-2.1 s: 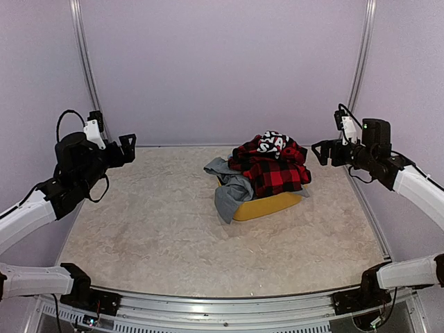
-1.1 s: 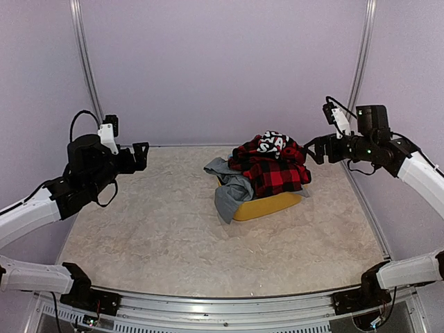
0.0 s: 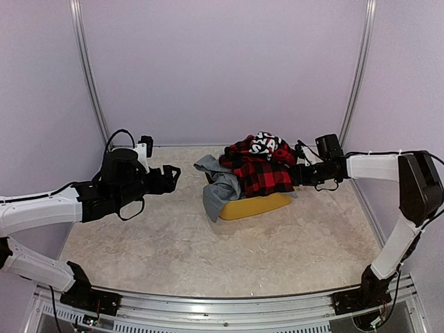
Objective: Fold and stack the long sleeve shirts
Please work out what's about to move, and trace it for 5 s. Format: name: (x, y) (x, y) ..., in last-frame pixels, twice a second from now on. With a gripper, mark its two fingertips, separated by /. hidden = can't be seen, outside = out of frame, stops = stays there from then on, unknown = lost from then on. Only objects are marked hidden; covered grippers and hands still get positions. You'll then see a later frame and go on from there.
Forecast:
red and black plaid shirt: (261, 164) (214, 167) (177, 170) (184, 168) (200, 172) (251, 177) (300, 155) (286, 191) (268, 209) (253, 223) (253, 223)
yellow basket: (250, 194) (207, 194) (171, 194) (171, 194) (171, 194) (171, 194) (171, 194) (171, 194) (171, 194) (171, 194) (167, 192)
gray shirt: (228, 185) (190, 185) (158, 185) (158, 185) (158, 185) (158, 185) (158, 185) (158, 185) (158, 185) (158, 185) (153, 182)
robot's left gripper: (156, 172)/(179, 170) (157, 181)/(181, 178) (140, 141)/(168, 140) (167, 150)/(172, 151) (225, 122)/(225, 123) (245, 139)/(252, 144) (172, 134)/(197, 140) (179, 177)/(199, 186) (192, 158)/(217, 175) (201, 187)/(215, 203) (176, 196)/(184, 207)
robot's right gripper: (284, 179)/(294, 180) (228, 182)/(239, 182) (208, 186)/(223, 184) (234, 176)/(252, 171) (253, 150)/(269, 136) (259, 152)/(259, 152) (319, 113)/(320, 113) (284, 163)/(293, 160) (278, 167)/(298, 159) (276, 173)/(295, 165) (270, 181)/(287, 173)

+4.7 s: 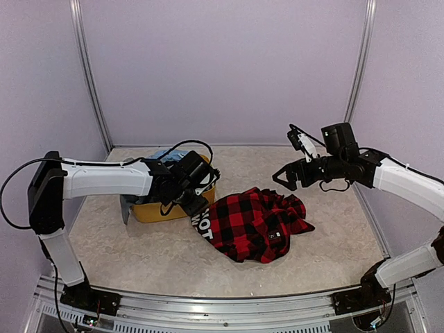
red and black plaid shirt: (253, 223) (253, 223) (253, 223) (253, 223) (253, 223) (253, 223) (253, 223) (253, 223) (253, 223) (253, 223) (260, 217)
yellow basket: (171, 194) (163, 189) (153, 179) (142, 168) (142, 166) (141, 164) (138, 158) (134, 152) stops
gray shirt: (158, 185) (148, 180) (137, 169) (126, 158) (126, 155) (126, 153) (124, 146) (121, 140) stops
light blue shirt: (186, 171) (175, 166) (164, 156) (152, 146) (152, 145) (153, 143) (150, 138) (147, 133) stops
robot's left gripper: (188, 192)/(200, 206) (170, 192)/(175, 203) (154, 178)/(157, 189) (150, 163)/(155, 180) (152, 169)/(165, 191) (126, 195)/(140, 209) (117, 177)/(132, 189) (98, 174)/(115, 186) (128, 170)/(151, 184) (170, 181)/(193, 195) (174, 175)/(197, 189)
robot's right gripper: (274, 177)/(292, 169) (268, 181)/(285, 174) (266, 181)/(282, 174) (265, 184)/(280, 178) (263, 185)/(276, 179) (261, 186)/(274, 180) (263, 194)/(276, 189) (264, 193)/(278, 188) (272, 206)/(290, 199) (260, 204)/(274, 199) (244, 169)/(244, 169)

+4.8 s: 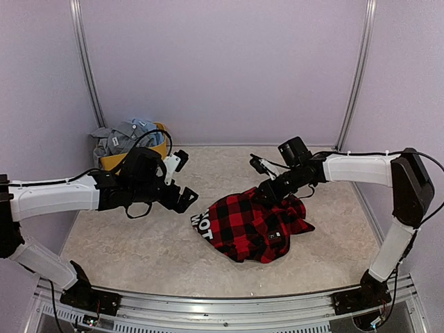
red and black plaid shirt: (253, 223) (268, 211) (284, 198) (301, 182) (299, 158) (278, 166) (288, 205) (266, 193) (225, 156) (215, 125) (221, 145)
robot's left gripper: (174, 183)/(197, 197) (183, 153)/(203, 169) (191, 141)/(209, 164) (221, 177)/(236, 202) (239, 206)/(256, 231) (194, 145)/(216, 168) (220, 191)/(232, 214) (246, 229)/(249, 236) (185, 92)/(186, 93) (143, 48)/(144, 48) (127, 17)/(128, 17)
robot's right gripper: (252, 200)/(254, 199) (249, 103)/(249, 103) (290, 154)/(290, 154) (327, 112)/(327, 112) (290, 84)/(290, 84) (310, 75)/(310, 75) (320, 125)/(320, 125) (322, 126)/(322, 126) (324, 121)/(324, 121) (329, 94)/(329, 94) (334, 86)/(334, 86)

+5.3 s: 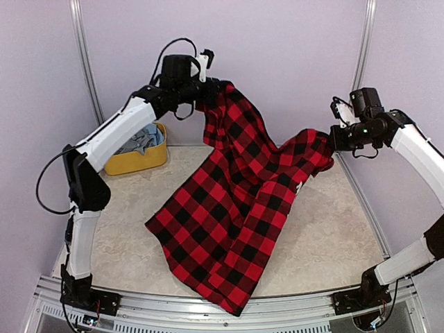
red and black plaid shirt: (236, 198) (250, 222) (250, 222) (250, 222) (251, 222) (251, 222) (252, 221) (253, 222) (253, 222) (253, 222) (246, 212)
robot's left gripper: (211, 84)/(223, 87) (184, 153)/(208, 160) (207, 230)/(220, 244) (217, 248)/(229, 261) (215, 256)/(228, 271) (217, 261)/(228, 273) (222, 254)/(234, 270) (239, 240)/(251, 259) (241, 246)/(250, 261) (232, 263)/(235, 267) (213, 221)/(213, 221)
robot's right gripper: (327, 142)/(331, 142) (308, 159)/(327, 158) (270, 197)/(286, 193) (261, 195)/(273, 189) (268, 203)/(279, 197) (276, 198)/(276, 198) (282, 182)/(282, 182) (286, 177)/(286, 177) (295, 173)/(295, 173) (301, 172)/(301, 172) (298, 171)/(298, 171)

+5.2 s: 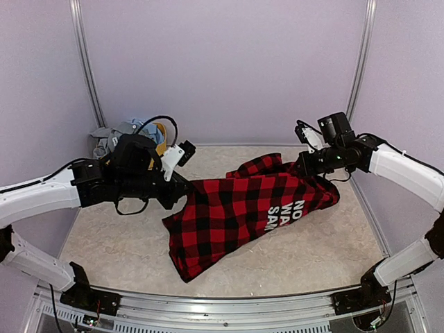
red and black plaid shirt: (243, 207) (226, 127) (226, 134) (234, 170) (242, 128) (250, 124) (250, 200) (245, 208) (241, 218) (239, 223) (239, 223)
robot's left gripper: (193, 187)/(193, 187) (155, 54)/(155, 54) (128, 71)/(128, 71) (155, 78)/(155, 78) (170, 44)/(171, 44) (164, 116)/(164, 116) (176, 192)/(176, 192) (186, 241)/(186, 241) (193, 269)/(194, 274) (192, 219)/(204, 243) (180, 203)/(202, 209)
robot's right gripper: (294, 167)/(294, 167) (296, 58)/(296, 58) (318, 65)/(318, 65) (307, 75)/(307, 75) (311, 28)/(311, 28) (318, 113)/(318, 113) (314, 178)/(314, 178) (298, 214)/(300, 214) (289, 210)/(310, 206) (287, 180)/(308, 178) (276, 161)/(290, 161)

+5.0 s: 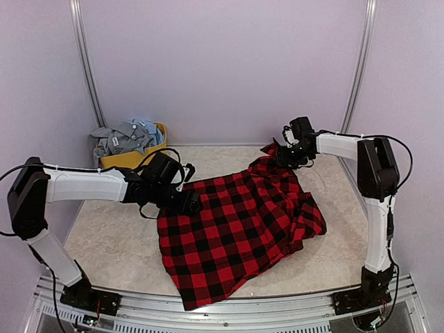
red and black plaid shirt: (239, 223) (238, 223) (234, 219) (234, 219) (234, 218) (234, 212) (229, 211) (229, 211) (229, 211) (230, 210) (237, 208)
robot's left gripper: (180, 201)/(202, 207) (178, 207)/(199, 208) (164, 184)/(185, 185) (154, 180)/(176, 180) (166, 208)/(187, 208) (162, 207)/(182, 207) (155, 203)/(177, 203) (166, 188)/(189, 190) (173, 187)/(198, 191) (188, 183)/(211, 189) (252, 193)/(267, 214)
robot's right gripper: (277, 161)/(292, 161) (270, 164)/(284, 164) (277, 153)/(292, 152) (289, 157)/(307, 156) (279, 183)/(294, 183) (279, 173)/(294, 173) (283, 177)/(302, 175) (278, 190)/(299, 185) (288, 219)/(298, 216) (319, 187)/(319, 187) (332, 190)/(332, 190)

